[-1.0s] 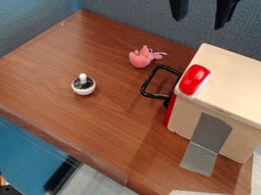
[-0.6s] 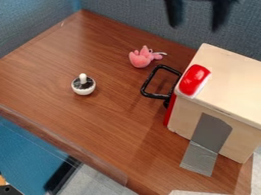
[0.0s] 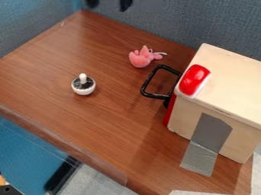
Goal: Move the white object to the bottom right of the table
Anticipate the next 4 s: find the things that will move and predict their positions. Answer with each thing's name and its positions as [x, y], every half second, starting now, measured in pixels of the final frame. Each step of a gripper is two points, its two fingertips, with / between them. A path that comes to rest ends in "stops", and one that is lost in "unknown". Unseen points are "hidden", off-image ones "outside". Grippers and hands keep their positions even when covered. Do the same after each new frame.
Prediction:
white toy mushroom: [84, 85] [84, 85] [84, 85] [84, 85] [86, 87] [91, 90] [107, 118] [104, 125] [99, 133]
black robot gripper: [93, 7]/[123, 11] [72, 41]/[100, 48] [66, 61]/[93, 68] [71, 77]/[95, 84] [76, 85]/[92, 89] [85, 89]/[94, 91] [103, 118]/[108, 121] [99, 122]/[107, 126] [91, 121]/[109, 132]

